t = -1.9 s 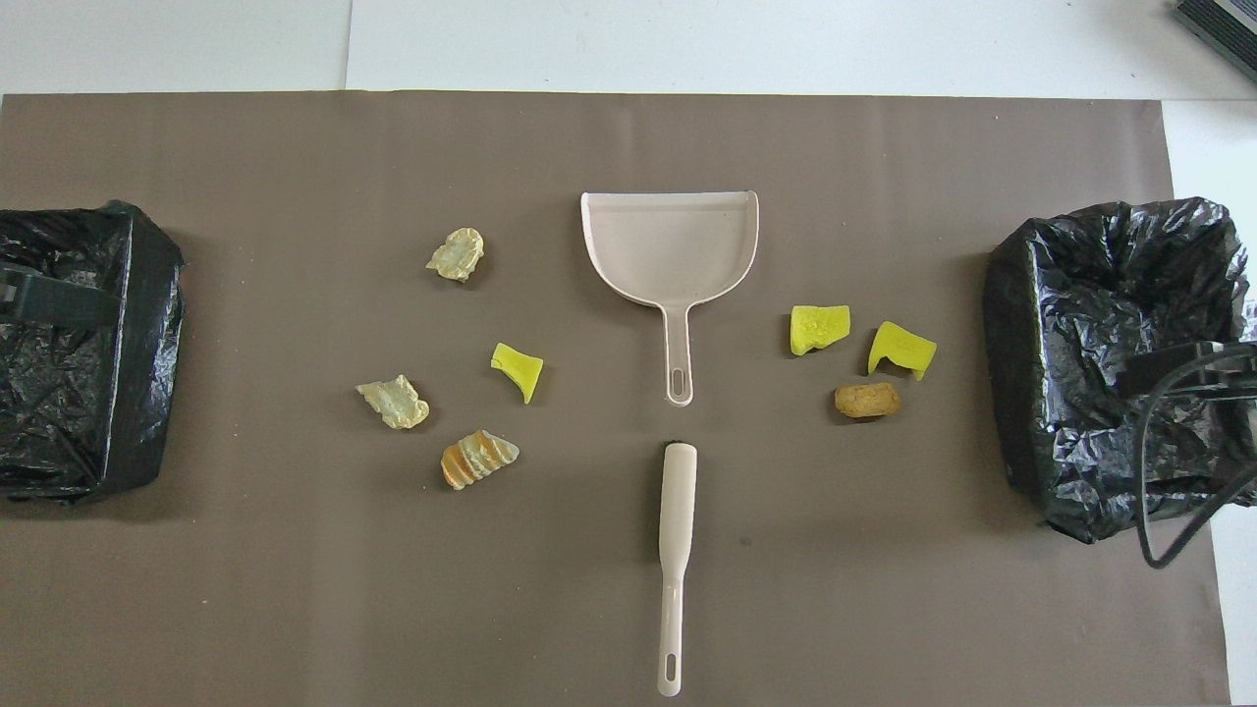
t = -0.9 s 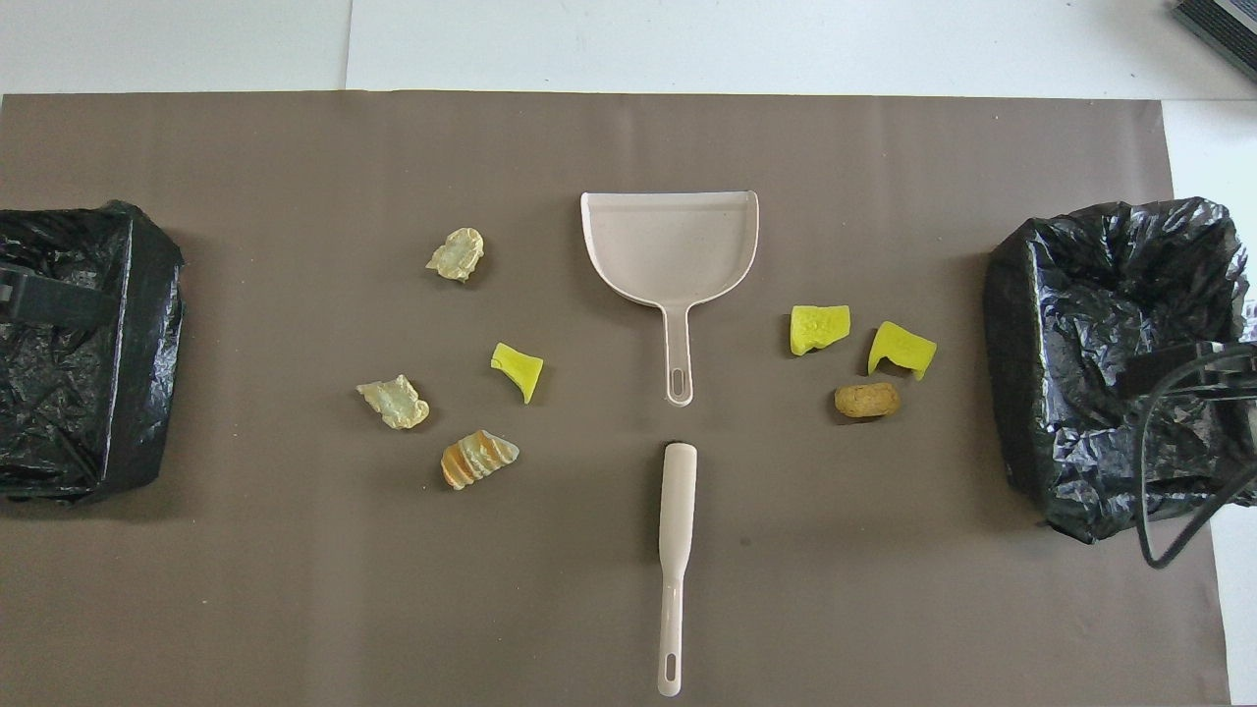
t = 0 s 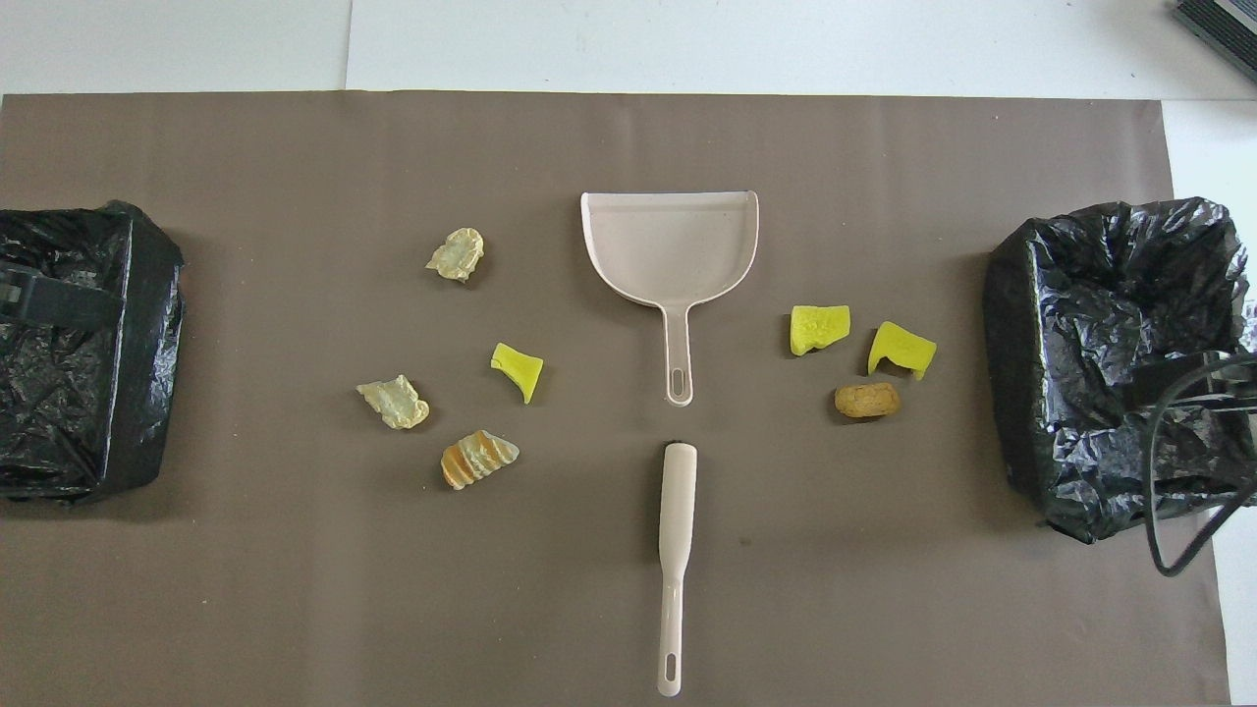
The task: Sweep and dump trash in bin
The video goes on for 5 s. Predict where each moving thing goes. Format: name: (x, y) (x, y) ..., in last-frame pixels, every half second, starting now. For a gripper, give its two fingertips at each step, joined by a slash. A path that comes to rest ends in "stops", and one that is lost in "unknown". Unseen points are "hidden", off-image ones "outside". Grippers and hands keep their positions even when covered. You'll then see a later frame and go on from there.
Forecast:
robot's left gripper: (104, 310)/outside (127, 311)/(11, 283) (309, 350)/(209, 310) (502, 437)/(413, 400) (627, 530)/(546, 495) (708, 613)/(632, 584) (713, 637)/(639, 615) (691, 624)/(656, 613) (680, 623)/(660, 617) (678, 619)/(657, 613) (666, 614)/(645, 608)
robot's right gripper: (1246, 397)/(1132, 396) (1252, 403)/(1138, 401) (1249, 404)/(1134, 403) (1248, 410)/(1133, 409) (1173, 378)/(1067, 383) (969, 303)/(884, 312) (878, 285)/(801, 286) (797, 314)/(723, 311) (731, 320)/(660, 318) (718, 328)/(648, 326) (716, 351)/(659, 355)

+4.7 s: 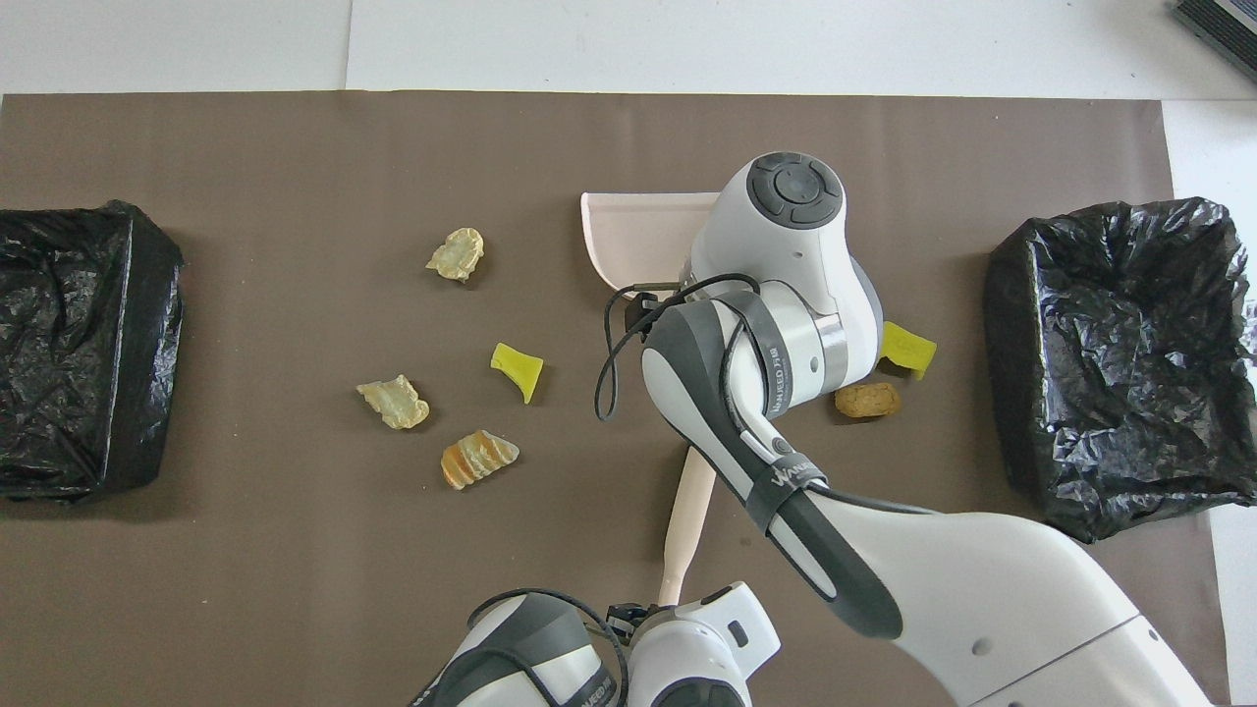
beige dustpan: (672, 267) (670, 269) (670, 258) (683, 295) (663, 375) (642, 406) (634, 412) (634, 412) (634, 412) (634, 413) (627, 423)
beige hand brush: (678, 558) (656, 556) (609, 552) (495, 464) (392, 425) (365, 432) (386, 425) (464, 430) (525, 439) (520, 463) (451, 522)
pale crumpled food scrap: (393, 403) (393, 403) (393, 403) (393, 403) hidden (393, 403) (409, 405) (483, 418) (554, 431) (595, 438) (591, 449)
yellow-green sponge piece: (517, 369) (517, 369) (517, 369) (517, 369) (517, 369) (517, 369) (517, 369) (529, 374) (603, 405) (646, 422) (642, 431)
robot's left gripper: (675, 616)/(655, 610) (656, 613)/(635, 608) (611, 612)/(590, 608) (503, 522)/(479, 521) (407, 473)/(383, 476) (385, 482)/(363, 489) (408, 464)/(387, 471) (499, 483)/(478, 485) (592, 509)/(570, 509) (517, 511)/(495, 514) (475, 564)/(454, 574)
robot's right gripper: (716, 336)/(646, 336) (708, 359)/(668, 362) (714, 353)/(691, 357) (781, 365)/(763, 381) (780, 412)/(770, 434) (764, 431)/(757, 454) (754, 436)/(747, 459) stops

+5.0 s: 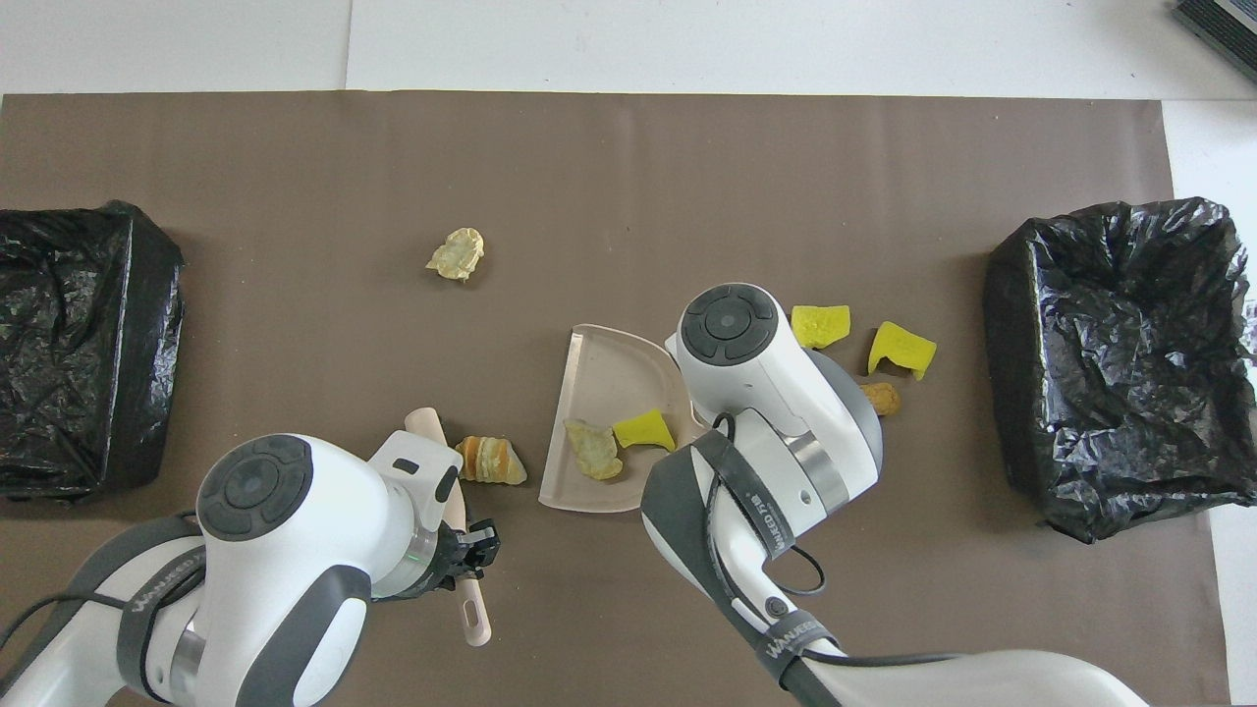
beige dustpan: (626, 424) (628, 428) (628, 428) (628, 428) (628, 428) (632, 412) (608, 393) stops
beige hand brush: (450, 524) (456, 503) (514, 490) (580, 482) (563, 461) (467, 386) (398, 293) (387, 291) (413, 323) (462, 376) (500, 415)
pale crumpled food scrap: (456, 253) (456, 253) (456, 253) (456, 253) (456, 253) (456, 253) (456, 253) (456, 253) (475, 269) (529, 315) (567, 347)
pale crumpled food scrap: (591, 450) (593, 454) (593, 454) (614, 443) (609, 449) (603, 432) (578, 411) (572, 407) (577, 414) stops
yellow-green sponge piece: (642, 432) (644, 434) (644, 434) (652, 440) (652, 440) (652, 426) (627, 407) (621, 405) (626, 410) (628, 415) (629, 431)
orange-striped bread piece: (489, 462) (476, 444) (532, 425) (605, 407) (603, 405) (607, 385) (584, 360) (578, 357) (585, 365) (588, 370) (605, 387)
robot's left gripper: (475, 566)/(454, 575) (486, 542)/(467, 553) (543, 529)/(523, 538) (602, 528)/(581, 533) (586, 510)/(565, 514) (474, 439)/(452, 441) (394, 343)/(373, 341) (374, 339)/(354, 335) (397, 371)/(377, 364) (446, 428)/(427, 420) (493, 467)/(474, 458)
robot's right gripper: (752, 433)/(748, 457) (753, 436)/(749, 459) (753, 436)/(749, 459) (753, 436)/(749, 460) (753, 436)/(749, 460) (752, 438)/(744, 461) (728, 431)/(717, 453) (716, 427)/(706, 449) (722, 435)/(712, 457) stops

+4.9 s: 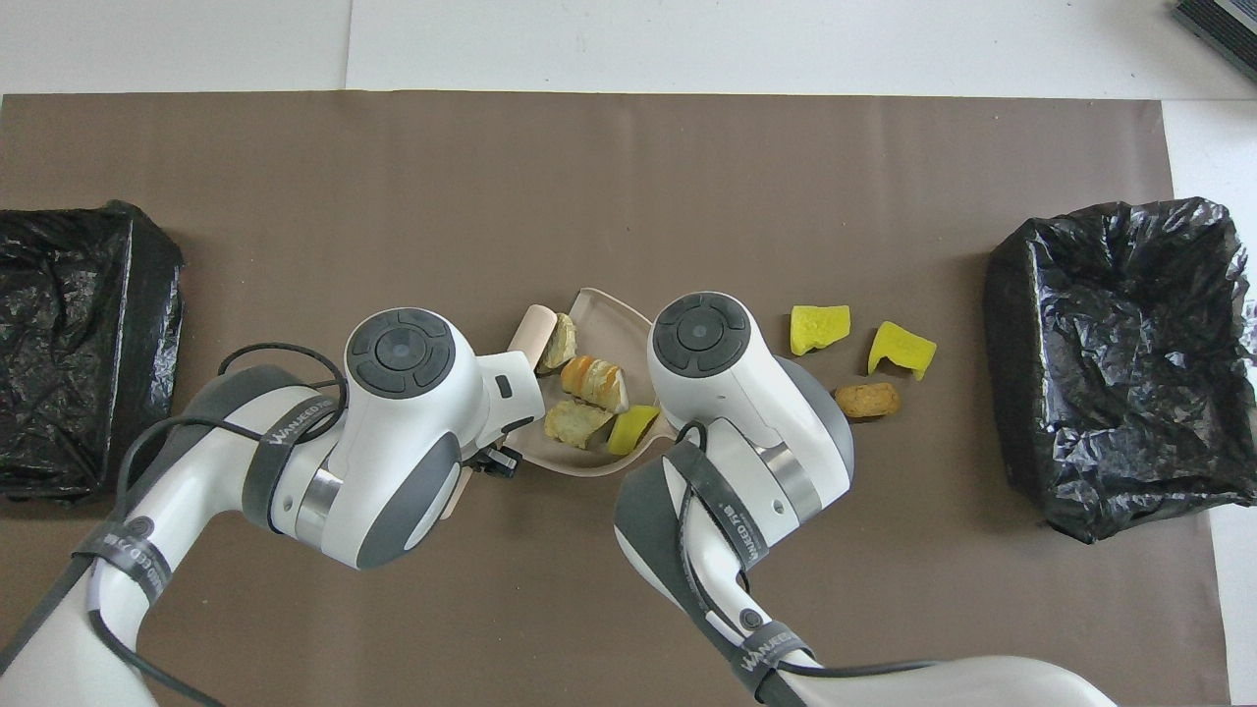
beige dustpan: (609, 397) (609, 397) (609, 397) (635, 384) (760, 333) (906, 301) (1072, 310) (1183, 315) (1200, 331) (1206, 343) (1206, 344)
beige hand brush: (491, 410) (526, 428) (509, 415) (488, 439) (526, 511) (563, 573) (583, 602) stops
pale crumpled food scrap: (556, 344) (598, 357) (601, 356) (621, 341) (748, 287) (892, 255) (1049, 267) (1156, 275) (1161, 301) (1160, 321) (1135, 331)
pale crumpled food scrap: (575, 422) (595, 416) (593, 416) (604, 405) (725, 357) (868, 330) (1037, 347) (1156, 359) (1173, 384) (1182, 402) (1189, 408)
yellow-green sponge piece: (632, 428) (621, 438) (617, 438) (637, 427) (762, 383) (910, 359) (1086, 370) (1213, 370) (1228, 387) (1237, 400) (1241, 401)
orange-striped bread piece: (595, 383) (632, 398) (632, 399) (653, 386) (784, 341) (936, 314) (1106, 323) (1221, 318) (1226, 335) (1228, 349) (1216, 354)
robot's left gripper: (478, 458)/(459, 450) (515, 479)/(495, 470) (499, 467)/(479, 459) (488, 488)/(465, 486) (519, 547)/(496, 546) (577, 638)/(555, 638) (596, 667)/(574, 668) (597, 668)/(573, 670) (603, 590)/(527, 587) (482, 429)/(393, 412) (282, 317)/(172, 295)
robot's right gripper: (723, 436)/(712, 458) (723, 436)/(712, 458) (723, 436)/(712, 458) (741, 428)/(730, 450) (877, 383)/(863, 406) (1044, 360)/(1031, 385) (1244, 359)/(1237, 387) outside outside outside outside

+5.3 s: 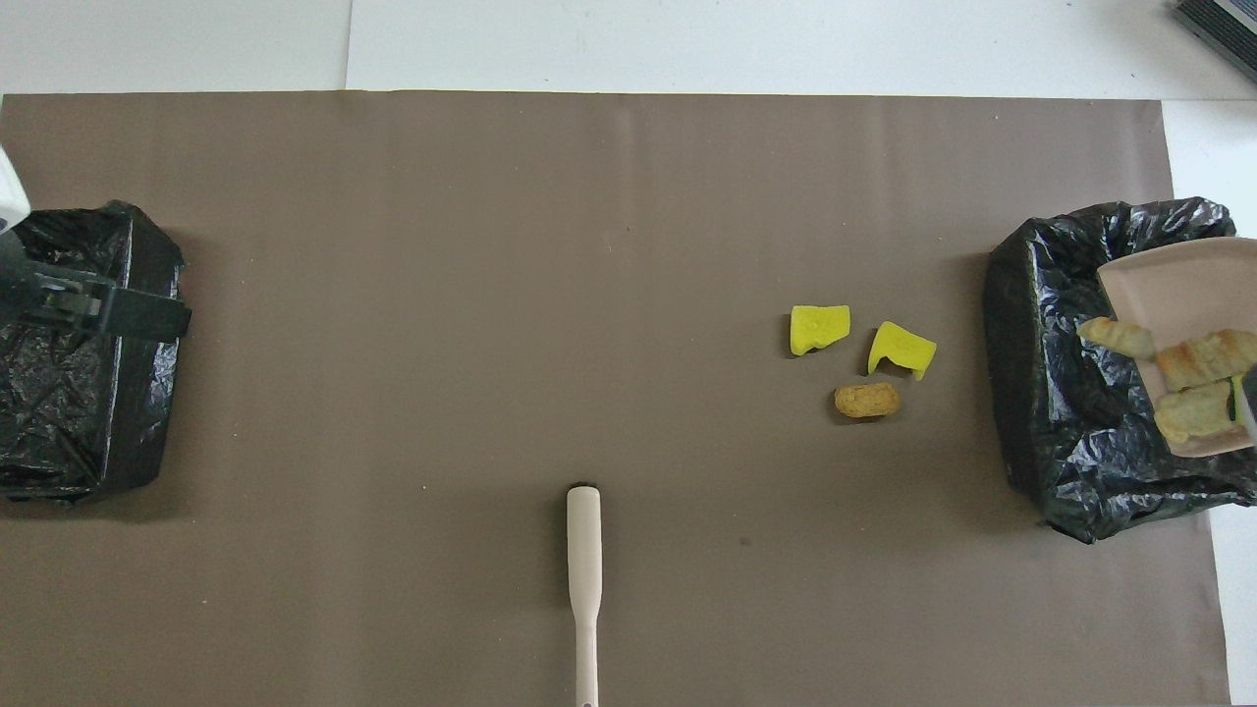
beige dustpan: (1206, 344) (1201, 347) (1216, 352) (1224, 350) (1176, 335) (1009, 296) (884, 288) (742, 299) (638, 283) (596, 288) (587, 300)
pale crumpled food scrap: (1118, 338) (1091, 339) (1085, 328) (1092, 336) (1092, 336) hidden hidden (1092, 336) stops
pale crumpled food scrap: (1194, 412) (1151, 407) (1100, 412) (1096, 412) (1096, 412) (1096, 412) hidden (1096, 412) stops
yellow-green sponge piece: (1243, 401) (1184, 365) (1125, 374) (1131, 377) hidden (1131, 377) hidden (1131, 377) stops
orange-striped bread piece: (1208, 357) (1073, 382) (1069, 369) (1070, 369) (1070, 369) (1070, 369) hidden (1070, 369) stops
robot's left gripper: (170, 320)/(49, 296) (111, 339)/outside stops
robot's right gripper: outside outside outside outside outside (1175, 371)/(1153, 399) (999, 407)/(970, 424) (766, 421)/(738, 422) (613, 396)/(588, 390) (583, 399)/(558, 396) (589, 410)/(565, 408)

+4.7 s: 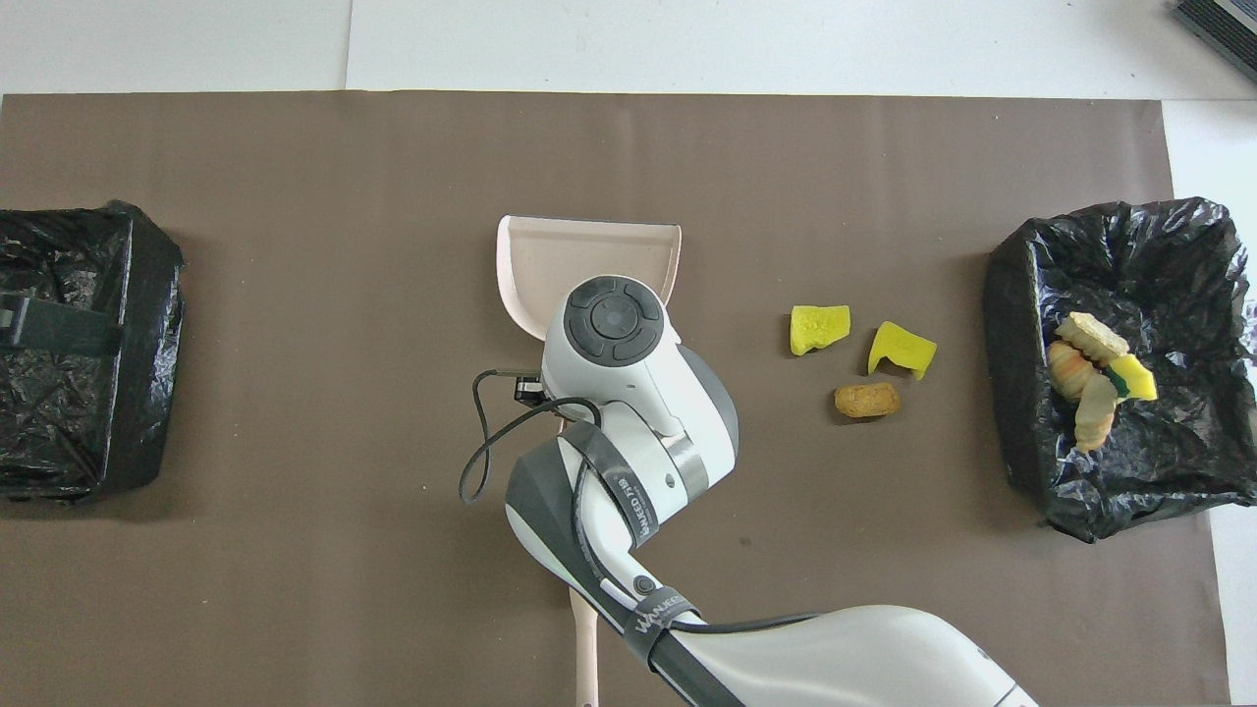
beige dustpan: (585, 297) (589, 302) (589, 302) (589, 302) (589, 302) (589, 302) (589, 302) (589, 302) (589, 304) (597, 309) (600, 327)
beige hand brush: (585, 603) (585, 603) (585, 603) (585, 603) (585, 603) (588, 604) (590, 604) (602, 605) (667, 584) (795, 516) (910, 431)
robot's left gripper: (103, 339)/outside (103, 339)/outside (103, 339)/outside (104, 341)/outside (174, 362)/(53, 334) (446, 336)/(349, 308) (597, 352)/(517, 337) (610, 379)/(538, 365) (600, 380)/(551, 373) (595, 388)/(570, 384) (565, 401)/(542, 390)
robot's right gripper: (584, 409)/(560, 407) (604, 416)/(557, 412) (678, 465)/(593, 466) (659, 610)/(575, 622) (643, 676)/(565, 688) (640, 683)/(568, 695) (613, 681)/(592, 685) (622, 685)/(601, 689) (698, 663)/(676, 669) (838, 596)/(816, 604) (949, 497)/(926, 501)

